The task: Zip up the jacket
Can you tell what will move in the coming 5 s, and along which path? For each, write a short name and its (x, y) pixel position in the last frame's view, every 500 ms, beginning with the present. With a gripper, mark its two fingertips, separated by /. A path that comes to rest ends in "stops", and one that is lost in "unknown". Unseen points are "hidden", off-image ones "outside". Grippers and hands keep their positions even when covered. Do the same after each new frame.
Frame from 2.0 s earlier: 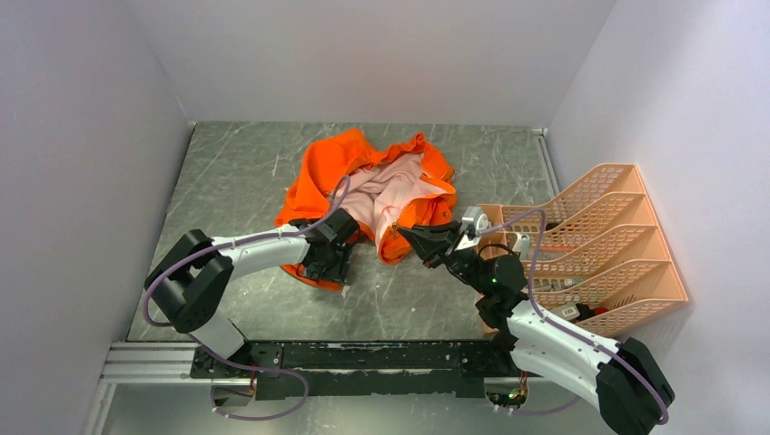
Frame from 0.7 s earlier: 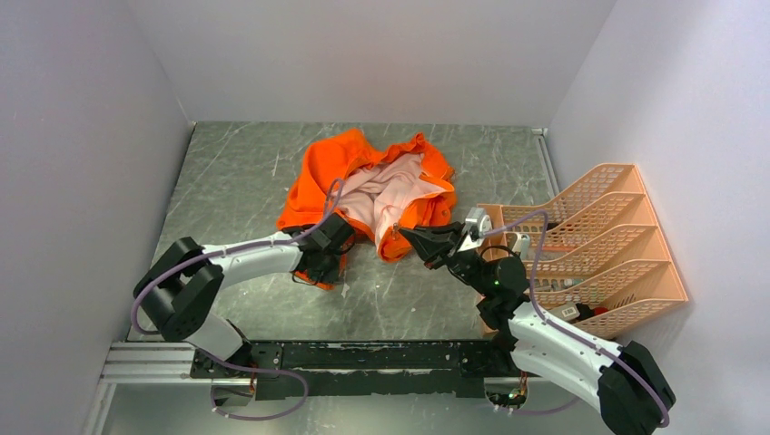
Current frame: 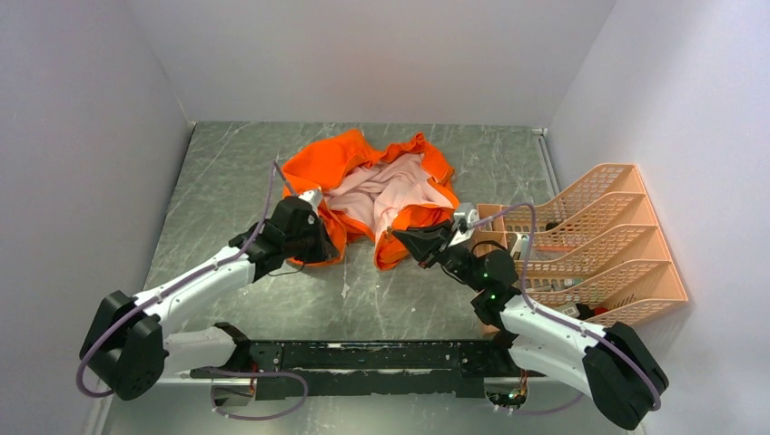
robot's left gripper: (337, 252)/(338, 252) (342, 221)/(343, 221) (340, 218)/(341, 219) (341, 221)/(342, 222) (342, 221)/(342, 222) (344, 223)/(345, 224) (346, 225)/(346, 226) (347, 225)/(347, 226) (349, 227)/(349, 227) (355, 229)/(355, 229) (360, 237)/(360, 237)
robot's right gripper: (395, 229)/(395, 228) (377, 235)/(377, 235) (365, 232)/(365, 232) (358, 235)/(358, 235) (358, 235)/(358, 235) (359, 234)/(359, 234) (359, 232)/(359, 232) (360, 229)/(360, 229) (362, 225)/(362, 225) (365, 222)/(365, 222) (370, 226)/(370, 226)

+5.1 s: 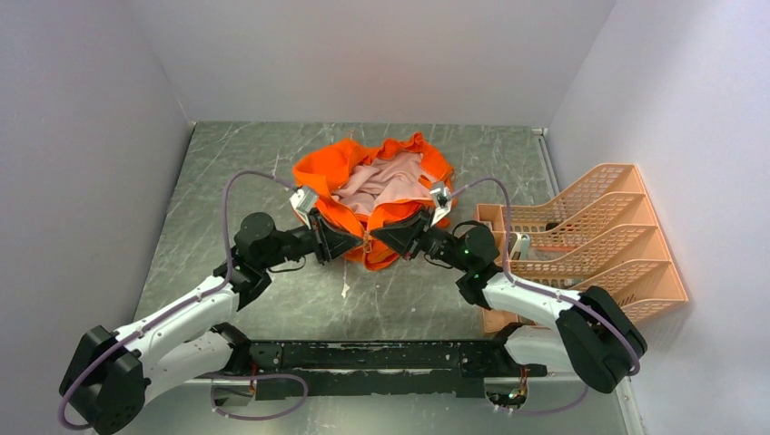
orange jacket: (374, 197) (376, 200) (377, 203) (378, 205) (380, 209) stops
robot's left gripper: (362, 239)/(362, 240) (368, 255)/(369, 256) (372, 268)/(373, 269) (376, 273)/(376, 274) (377, 277)/(377, 277) (378, 278)/(378, 278) (379, 278)/(379, 278) (381, 280)/(381, 280) stops
robot's right gripper: (372, 229)/(372, 229) (377, 243)/(377, 243) (380, 251)/(382, 251) (385, 251)/(394, 252) (398, 256)/(411, 255) (392, 280)/(403, 278) (378, 298)/(389, 296) (376, 296)/(389, 295) (375, 295)/(385, 295) (376, 293)/(386, 292) (381, 282)/(389, 285)

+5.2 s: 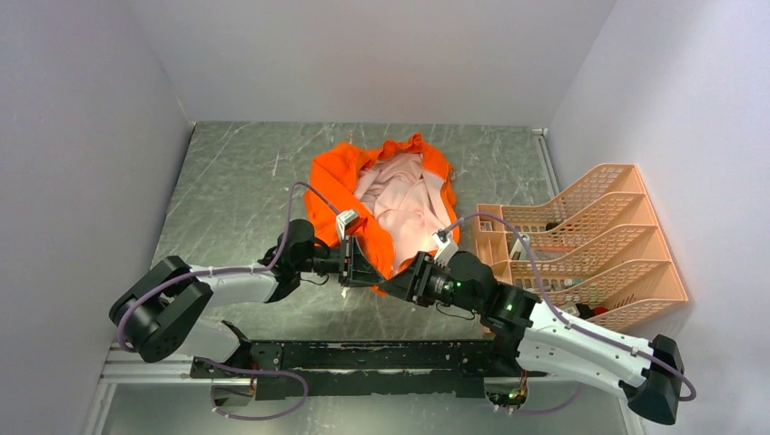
robot's left gripper: (386, 283)/(387, 283) (388, 281)/(388, 281) (388, 280)/(388, 280) (389, 280)/(389, 279) (389, 281)/(389, 280) (390, 282)/(390, 281) (388, 282)/(389, 282) (387, 281)/(387, 281) (382, 286)/(382, 287) (379, 293)/(380, 293) (373, 303)/(374, 303)
robot's right gripper: (380, 287)/(389, 290) (381, 296)/(390, 299) (382, 298)/(391, 301) (382, 292)/(389, 295) (386, 289)/(389, 290) (390, 288)/(390, 288) (392, 282)/(392, 282) (392, 282)/(392, 282) (386, 274)/(386, 274) (381, 254)/(381, 254) (375, 222)/(375, 222)

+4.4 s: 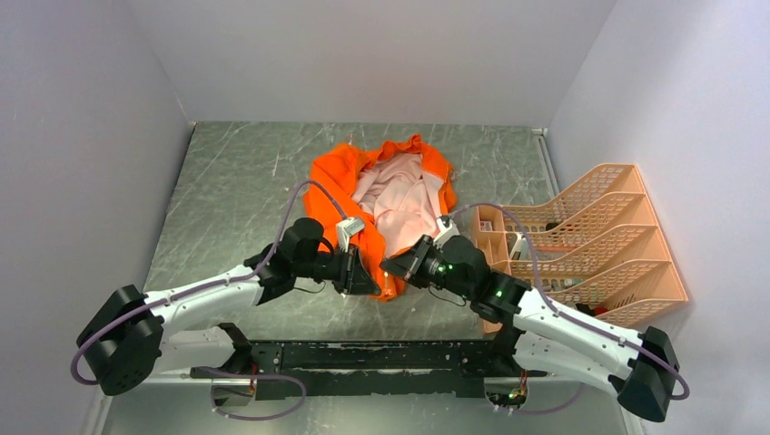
orange jacket: (380, 213) (375, 213) (371, 212) (375, 204) (377, 187) (376, 166) (379, 155) (386, 152) (405, 145) (405, 196) (403, 217)
robot's left gripper: (380, 291)/(380, 291) (374, 301)/(375, 301) (372, 306)/(372, 306) (373, 305)/(373, 305) (375, 301)/(376, 302) (379, 292)/(379, 292) (383, 282)/(383, 282) (376, 274)/(377, 274) (332, 250)/(333, 249) (310, 282)/(311, 281) (306, 290)/(307, 290)
robot's right gripper: (382, 263)/(382, 263) (377, 230)/(377, 230) (375, 188)/(375, 188) (377, 135)/(377, 135) (373, 75)/(373, 75) (379, 23)/(379, 23) outside outside (468, 3)/(468, 3) outside outside

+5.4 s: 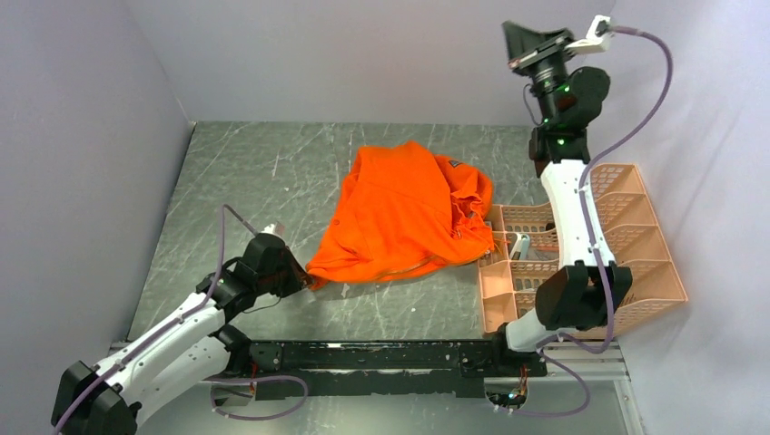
orange jacket: (404, 216) (407, 214) (407, 214) (407, 214) (397, 201) (379, 186) (377, 198) (377, 202) (377, 203) (373, 207) (371, 209)
robot's left gripper: (312, 279)/(312, 279) (321, 263)/(321, 262) (326, 263)/(326, 262) (326, 263)/(327, 262) (320, 262)/(321, 262) (273, 226)/(274, 226) (304, 258)/(305, 257) (318, 284)/(319, 284) (309, 254)/(339, 249) (305, 213)/(337, 211) (286, 165)/(321, 163)
robot's right gripper: (506, 23)/(506, 23) (448, 108)/(457, 111) (462, 163)/(487, 171) (462, 197)/(486, 201) (454, 157)/(454, 157) (392, 107)/(392, 107) (394, 120)/(394, 120) (411, 125)/(411, 125) (405, 115)/(421, 121) (417, 80)/(447, 91) (435, 131)/(468, 141)

